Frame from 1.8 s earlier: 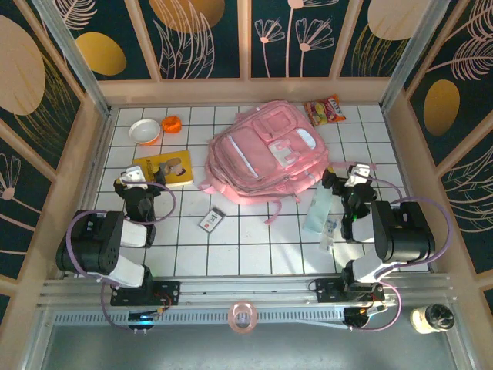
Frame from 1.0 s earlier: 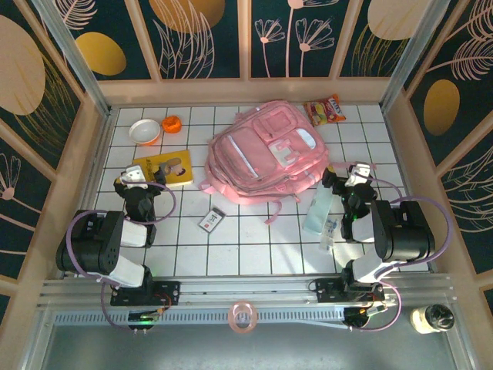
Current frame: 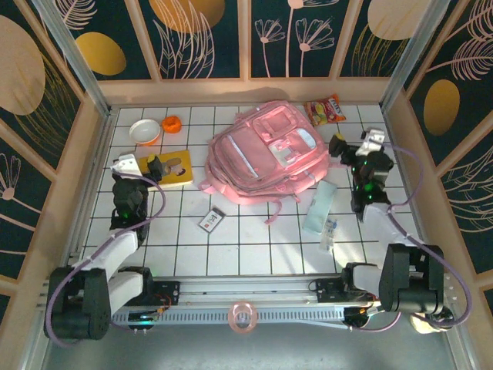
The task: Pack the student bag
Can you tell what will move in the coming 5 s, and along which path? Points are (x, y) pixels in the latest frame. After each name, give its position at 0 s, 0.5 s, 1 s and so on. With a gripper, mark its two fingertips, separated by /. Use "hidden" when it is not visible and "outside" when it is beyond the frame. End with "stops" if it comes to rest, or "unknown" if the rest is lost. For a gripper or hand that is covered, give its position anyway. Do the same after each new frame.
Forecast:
pink backpack: (267, 153) (267, 153) (267, 153) (262, 160) (244, 158) (248, 165) (248, 166) (248, 166) (248, 166) (243, 161) (240, 163)
small grey and white box: (211, 220) (211, 220) (211, 220) (211, 230) (211, 237) stops
robot's left gripper: (126, 160)/(150, 155) (165, 140)/(182, 138) (204, 145)/(214, 144) (214, 178)/(220, 178) (221, 192)/(228, 194) (230, 204)/(237, 207) (223, 188)/(238, 198) (242, 175)/(250, 196) (257, 172)/(261, 192) (246, 165)/(246, 165) (231, 156)/(231, 156)
robot's right gripper: (338, 135)/(366, 139) (309, 149)/(327, 161) (280, 184)/(293, 199) (277, 177)/(290, 191) (274, 155)/(286, 166) (279, 161)/(291, 171) (284, 157)/(302, 170) (300, 158)/(318, 171) (300, 164)/(319, 175) (300, 169)/(321, 174) (296, 176)/(310, 168)

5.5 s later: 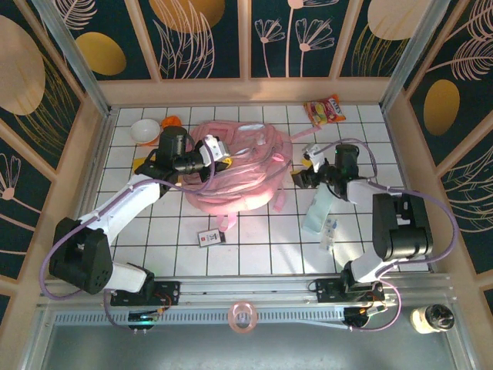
pink backpack: (237, 166) (239, 164) (241, 162) (239, 160) (239, 158) (240, 155) (240, 155) (241, 159) (243, 160) (243, 157) (240, 156)
robot's left gripper: (231, 158)/(231, 158) (232, 158)/(232, 159) (229, 150)/(229, 150) (229, 145)/(229, 145) (237, 144)/(237, 144) (240, 141)/(240, 141) (242, 142)/(242, 142) (242, 150)/(242, 150) (246, 154)/(246, 154) (242, 150)/(243, 150) (206, 146)/(217, 150)
robot's right gripper: (291, 173)/(301, 163) (288, 172)/(292, 166) (290, 167)/(290, 167) (282, 172)/(282, 172) (276, 180)/(277, 180) (266, 186)/(266, 185) (260, 185)/(262, 185) (275, 171)/(285, 179) (269, 164)/(277, 176) (265, 164)/(265, 165) (252, 167)/(252, 168)

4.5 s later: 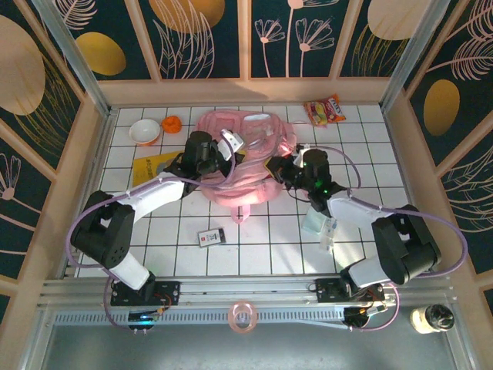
pink backpack: (243, 157) (240, 156) (236, 155) (233, 154) (232, 154) (234, 153) (236, 154) (237, 155) (251, 165) (253, 160) (255, 157)
robot's left gripper: (242, 150)/(243, 150) (206, 147)/(217, 151) (229, 195)/(239, 195) (230, 189)/(239, 187) (234, 183)/(236, 183) (224, 184)/(224, 184) (222, 188)/(222, 188) (217, 185)/(217, 185) (199, 175)/(199, 175) (198, 157)/(200, 157) (175, 150)/(194, 145)
robot's right gripper: (265, 164)/(265, 164) (252, 167)/(252, 168) (242, 164)/(243, 165) (240, 162)/(240, 163) (239, 163)/(239, 164) (251, 157)/(251, 157) (245, 157)/(250, 165) (244, 164)/(244, 165) (267, 145)/(268, 146) (272, 141)/(272, 141) (267, 146)/(267, 147)

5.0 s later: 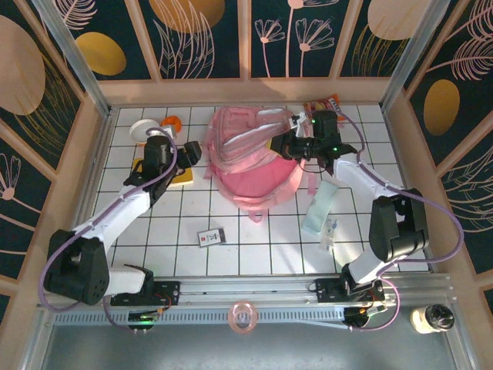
yellow book: (163, 170) (163, 170) (163, 170) (163, 171) (182, 177) (181, 179) (181, 181) (183, 187) stops
robot's left gripper: (175, 150)/(194, 145) (151, 168)/(169, 159) (126, 167)/(143, 154) (134, 166)/(144, 159) (155, 187)/(162, 182) (155, 157)/(169, 150) (161, 175)/(173, 170) (159, 189)/(172, 182) (163, 191)/(174, 184) (165, 197)/(175, 191) (174, 190)/(180, 185)
robot's right gripper: (267, 146)/(267, 147) (273, 165)/(284, 172) (271, 167)/(286, 172) (211, 172)/(225, 173) (204, 171)/(218, 174) (206, 184)/(217, 189) (196, 183)/(207, 188) (198, 183)/(211, 186) (195, 194)/(207, 196) (200, 191)/(205, 192) (198, 191)/(202, 191)

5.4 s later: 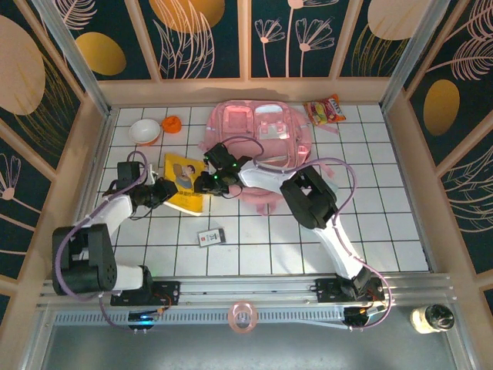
yellow book: (184, 183) (185, 148) (200, 130) (209, 128) (210, 128) (218, 129) (232, 146) (237, 172) (233, 181) (255, 171) (263, 164)
robot's left gripper: (174, 191)/(176, 190) (170, 157)/(172, 157) (191, 147)/(192, 148) (195, 145)/(195, 146) (195, 142)/(196, 144) (196, 144)/(197, 145) (183, 137)/(197, 154) (199, 155)/(209, 180) (218, 174)/(218, 174) (231, 164)/(231, 167) (234, 158)/(234, 160)
robot's right gripper: (197, 192)/(205, 193) (213, 156)/(225, 156) (229, 150)/(243, 141) (235, 154)/(242, 143) (231, 155)/(239, 146) (222, 151)/(223, 146) (246, 157)/(248, 154) (255, 187)/(256, 184) (253, 187)/(254, 178) (284, 177)/(294, 159) (282, 176)/(283, 167)

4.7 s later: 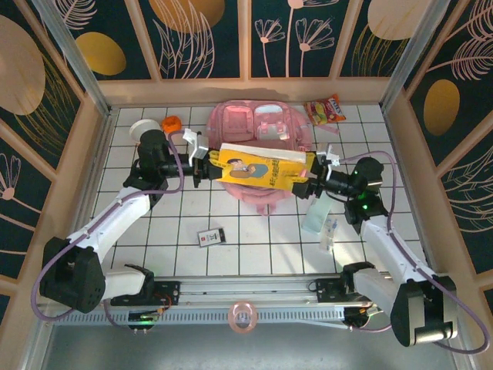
pink backpack: (258, 152) (258, 152) (258, 152) (255, 155) (251, 158) (249, 160) (250, 156) (250, 156) (250, 156) (249, 158) (246, 156)
yellow book: (262, 167) (263, 162) (318, 131) (325, 139) (332, 147) (328, 157) (290, 166) (267, 159) (256, 150) (251, 148) hidden
robot's left gripper: (231, 161)/(232, 164) (234, 153)/(235, 161) (243, 148)/(253, 169) (253, 152)/(262, 174) (251, 165)/(251, 165) (247, 137)/(247, 137) (251, 126)/(251, 126) (253, 127)/(253, 127) (254, 128)/(254, 128) (251, 126)/(251, 126) (246, 129)/(246, 129)
robot's right gripper: (286, 178)/(292, 160) (283, 171)/(283, 169) (326, 147)/(328, 147) (332, 159)/(334, 160) (338, 160)/(340, 162) (340, 164)/(341, 166) (291, 178)/(293, 181) (272, 168)/(273, 170) (258, 148)/(258, 150) (260, 151)/(264, 167) (280, 158)/(289, 172)

